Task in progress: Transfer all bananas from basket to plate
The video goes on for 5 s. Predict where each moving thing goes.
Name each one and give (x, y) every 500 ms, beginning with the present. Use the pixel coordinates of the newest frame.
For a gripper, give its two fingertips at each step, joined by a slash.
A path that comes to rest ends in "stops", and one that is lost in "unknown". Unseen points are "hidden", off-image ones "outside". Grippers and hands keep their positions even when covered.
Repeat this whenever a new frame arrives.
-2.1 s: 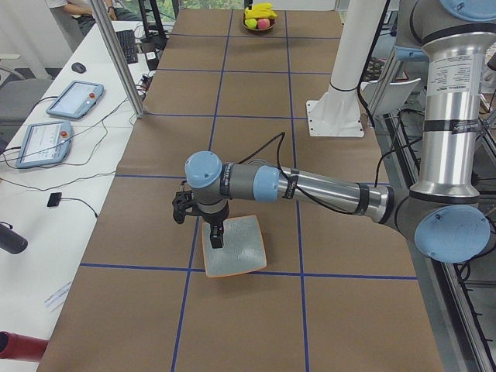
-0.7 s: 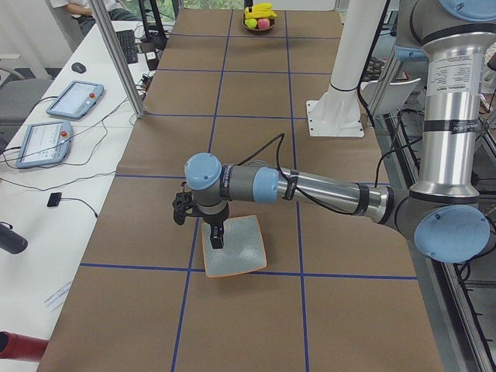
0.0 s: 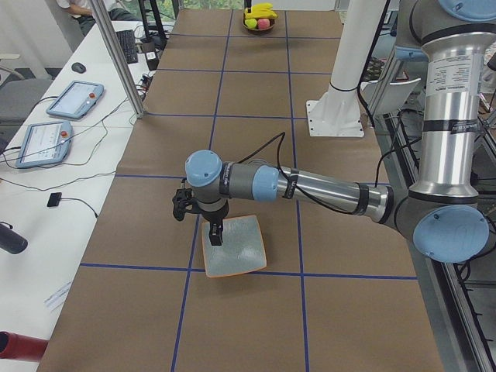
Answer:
robot's right gripper: (250, 12)/(249, 5) (250, 12)/(249, 5) (255, 12)/(253, 4) (258, 13)/(257, 5) (258, 14)/(258, 5) (260, 15)/(260, 6) (261, 16)/(261, 7) stops

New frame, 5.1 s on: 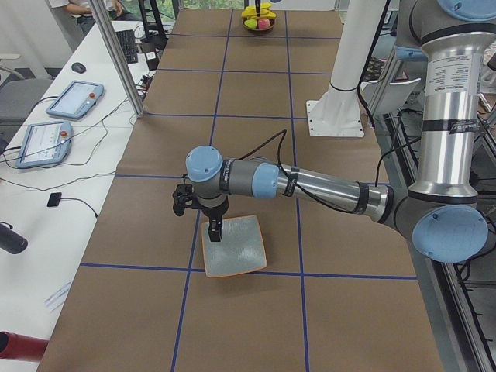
long yellow banana: (257, 12) (245, 11) (234, 13) (229, 34) (226, 53) (232, 62) (237, 66) (242, 67) (245, 66) stops
robot's left gripper: (218, 238)/(221, 212) (214, 234)/(218, 208) (204, 207)/(209, 183) (200, 161)/(203, 139) (207, 131)/(207, 111) (209, 121)/(210, 100) (214, 103)/(212, 83) (227, 87)/(221, 67) (231, 80)/(225, 60) (233, 78)/(227, 57) (235, 75)/(229, 55)
robot's right gripper: (259, 14)/(259, 10) (251, 8)/(252, 5) (239, 15)/(238, 12) (230, 38)/(229, 34) (232, 59)/(232, 56) (237, 67)/(238, 66) (243, 70)/(243, 69) (248, 72)/(247, 72) (250, 69)/(249, 71) stops

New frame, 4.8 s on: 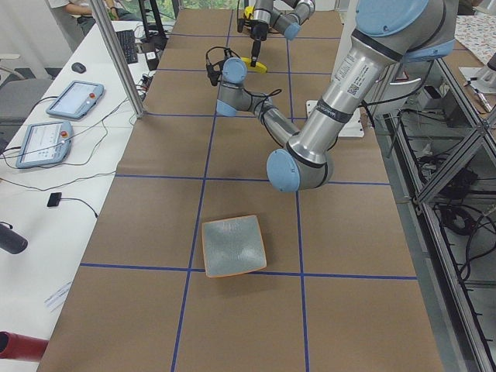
long yellow banana: (247, 65) (248, 66) (248, 66) (249, 67) (249, 67) (248, 71) (239, 95) (228, 142) (222, 187) (215, 217) (225, 231)
robot's left gripper: (234, 76)/(228, 56) (237, 75)/(231, 54) (240, 72)/(234, 52) (240, 71)/(235, 52) (239, 67)/(237, 58) (240, 69)/(238, 60) (231, 92)/(229, 83) (217, 143)/(215, 134) (212, 190)/(210, 180) (206, 220)/(205, 211) (220, 239)/(218, 230)
robot's right gripper: (252, 68)/(251, 70) (253, 68)/(252, 70) (253, 68)/(252, 70) (254, 67)/(253, 70) (254, 67)/(253, 69) (256, 59)/(254, 65) (252, 53)/(251, 57) (246, 49)/(247, 51) (243, 48)/(245, 49) (242, 51)/(245, 51) (241, 52)/(244, 53)

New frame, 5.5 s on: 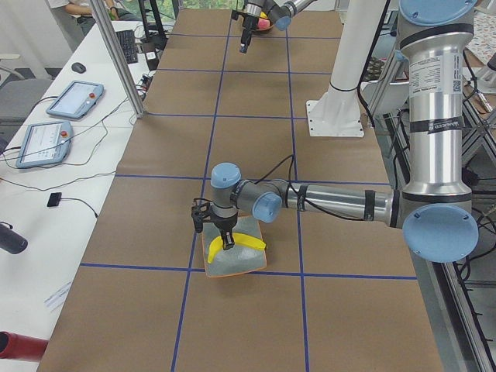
robot's left gripper: (226, 248)/(224, 239) (227, 251)/(225, 242) (229, 253)/(227, 244) (226, 253)/(224, 239) (222, 242)/(219, 222) (219, 226)/(217, 206) stops
robot's right gripper: (241, 53)/(244, 53) (241, 53)/(244, 53) (241, 52)/(244, 52) (241, 50)/(245, 50) (242, 38)/(245, 36) (242, 18)/(244, 15) (252, 7)/(252, 3) (261, 1)/outside (268, 2)/outside stops

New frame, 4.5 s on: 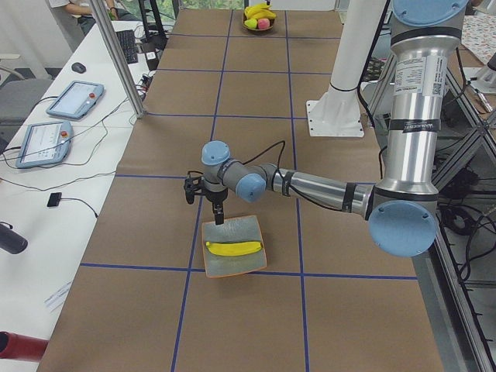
curved yellow banana: (257, 9) (257, 9) (257, 9) (257, 9) (256, 8) (255, 8) (250, 6) (240, 3) (231, 3) (225, 15) (219, 36)
robot's left gripper: (218, 223)/(216, 204) (218, 223)/(216, 204) (218, 224)/(216, 204) (218, 224)/(216, 204) (218, 224)/(215, 204) (218, 224)/(215, 204) (218, 224)/(215, 204) (217, 221)/(214, 201) (205, 200)/(203, 181) (205, 156)/(202, 137) (210, 120)/(205, 103)
robot's right gripper: (269, 3)/outside (269, 4)/outside (269, 4)/outside (268, 5)/(267, 0) (268, 5)/(267, 1) (268, 6)/(267, 3) (263, 3)/(262, 1) outside outside (232, 8)/(232, 7) (223, 25)/(224, 24)

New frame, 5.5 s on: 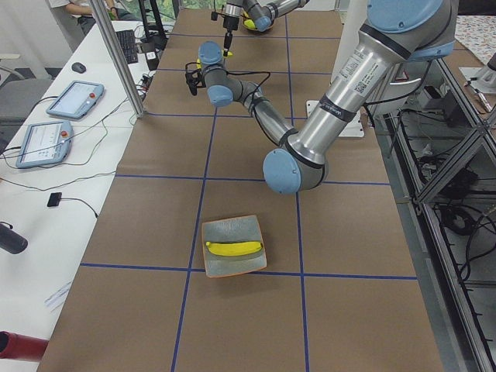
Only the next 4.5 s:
curved yellow banana: (215, 57) (223, 69) (230, 81) (234, 82) (236, 84) (236, 84) (236, 85) (236, 85) (236, 86) (236, 108)
robot's left gripper: (218, 104)/(212, 87) (222, 93)/(215, 76) (226, 89)/(217, 72) (228, 90)/(218, 74) (231, 90)/(221, 74) (229, 95)/(220, 79) (229, 94)/(221, 79) (227, 89)/(223, 82) (228, 90)/(224, 84) (230, 113)/(226, 106)
robot's right gripper: (224, 55)/(225, 54) (235, 75)/(236, 74) (243, 83)/(243, 82) (245, 85)/(246, 84) (250, 89)/(250, 87) (250, 88)/(250, 87) (249, 88)/(249, 86) (249, 88)/(249, 86) (252, 82)/(252, 79) (249, 72)/(249, 69)

